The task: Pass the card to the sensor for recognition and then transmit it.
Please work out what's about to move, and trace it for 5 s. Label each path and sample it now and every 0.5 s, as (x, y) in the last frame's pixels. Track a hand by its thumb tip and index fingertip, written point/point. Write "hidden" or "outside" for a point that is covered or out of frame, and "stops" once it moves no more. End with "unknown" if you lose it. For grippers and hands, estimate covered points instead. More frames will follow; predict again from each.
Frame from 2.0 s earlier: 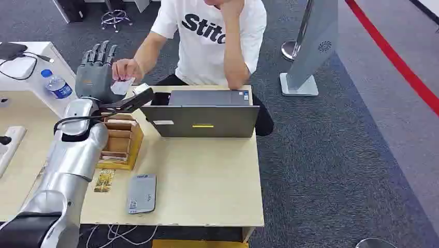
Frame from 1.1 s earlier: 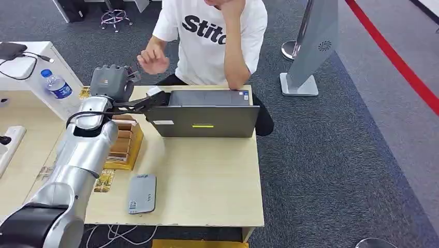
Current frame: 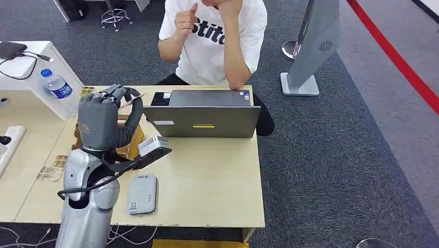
white ID card: (131, 102) (140, 156) (159, 179) (151, 187) (141, 190) (135, 193) (129, 187) (122, 182) (114, 158) (104, 109) (124, 75)
robot hand: (136, 100)/(134, 92) (147, 153)/(142, 148) (162, 180)/(159, 173) (154, 189)/(149, 182) (146, 189)/(141, 182) (139, 193)/(134, 186) (132, 187)/(127, 181) (125, 182)/(120, 176) (115, 159)/(109, 153) (100, 110)/(93, 104) (93, 80)/(82, 66)
human hand on the left: (195, 4)/(193, 16) (133, 93)/(126, 97) (133, 93)/(127, 97) (134, 93)/(128, 97) (134, 93)/(128, 97) (134, 93)/(128, 97) (134, 93)/(128, 97) (134, 93)/(128, 97) (128, 90)/(118, 92) (114, 82)/(95, 79) (129, 71)/(113, 73)

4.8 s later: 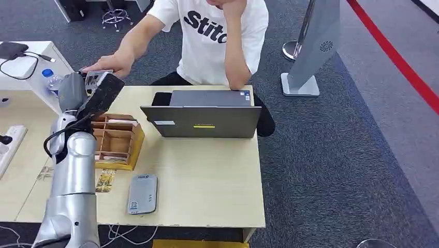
white ID card: (98, 79) (164, 67) (146, 87) (131, 104) stops
robot hand: (91, 81)/(83, 74) (96, 79)/(80, 54) (111, 119)/(72, 84) (125, 155)/(69, 113) (132, 177)/(91, 137) (127, 188)/(119, 147) (128, 190)/(122, 150) (130, 183)/(129, 144) (129, 181)/(129, 143) (128, 180)/(129, 142) (121, 177)/(121, 140)
human hand on the left: (106, 77)/(82, 71) (164, 62)/(160, 77) (150, 84)/(142, 93) (138, 102)/(128, 107) stops

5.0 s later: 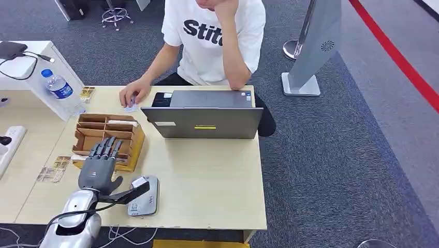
thin printed card: (112, 160) (112, 160) (112, 161) (111, 162) (110, 160) (101, 143) (96, 136) (92, 129) (88, 111) (93, 79) (108, 85)
robot hand: (121, 177)/(121, 140) (119, 177)/(119, 140) (117, 173)/(118, 147) (115, 169)/(117, 153) (113, 163)/(115, 155) (107, 144)/(106, 137) (103, 136)/(101, 129) (99, 128)/(97, 122) (93, 110)/(90, 103) (88, 80)/(85, 71) (90, 81)/(86, 73)
human hand on the left: (136, 102)/(129, 106) (136, 102)/(129, 106) (136, 102)/(129, 106) (136, 102)/(129, 106) (136, 102)/(129, 106) (132, 96)/(121, 100) (113, 111)/(100, 113) (100, 119)/(90, 123) (97, 107)/(91, 113) (94, 77)/(95, 83) (109, 83)/(108, 88)

